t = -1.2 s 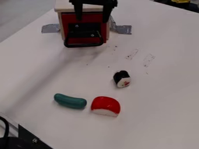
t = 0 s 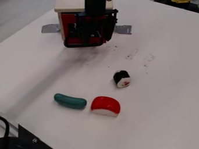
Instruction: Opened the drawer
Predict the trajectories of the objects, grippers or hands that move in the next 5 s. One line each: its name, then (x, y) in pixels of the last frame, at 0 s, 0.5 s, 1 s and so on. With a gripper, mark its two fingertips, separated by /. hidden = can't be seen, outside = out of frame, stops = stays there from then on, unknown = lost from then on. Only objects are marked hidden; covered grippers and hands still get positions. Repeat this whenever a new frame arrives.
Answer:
red wooden drawer with black handle: (84, 27) (84, 27) (84, 27) (84, 27) (84, 27) (84, 27) (85, 26) (84, 27) (80, 30) (78, 32) (75, 36)
black robot gripper: (86, 43)/(108, 41) (83, 53)/(105, 48) (90, 54)/(108, 48) (92, 56)/(106, 47) (84, 52)/(98, 42) (79, 49)/(92, 38) (81, 51)/(91, 39) (81, 53)/(89, 45) (78, 57)/(83, 53) (74, 63)/(80, 58) (71, 69)/(77, 65)

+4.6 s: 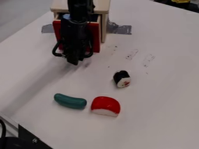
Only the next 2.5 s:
red wooden drawer with black handle: (77, 33) (75, 36) (74, 38) (73, 40) (72, 41) (71, 43)
black robot gripper: (74, 64)/(79, 59) (70, 70)/(76, 65) (67, 73)/(74, 68) (65, 75)/(72, 70) (63, 78)/(69, 73) (60, 81)/(67, 76)

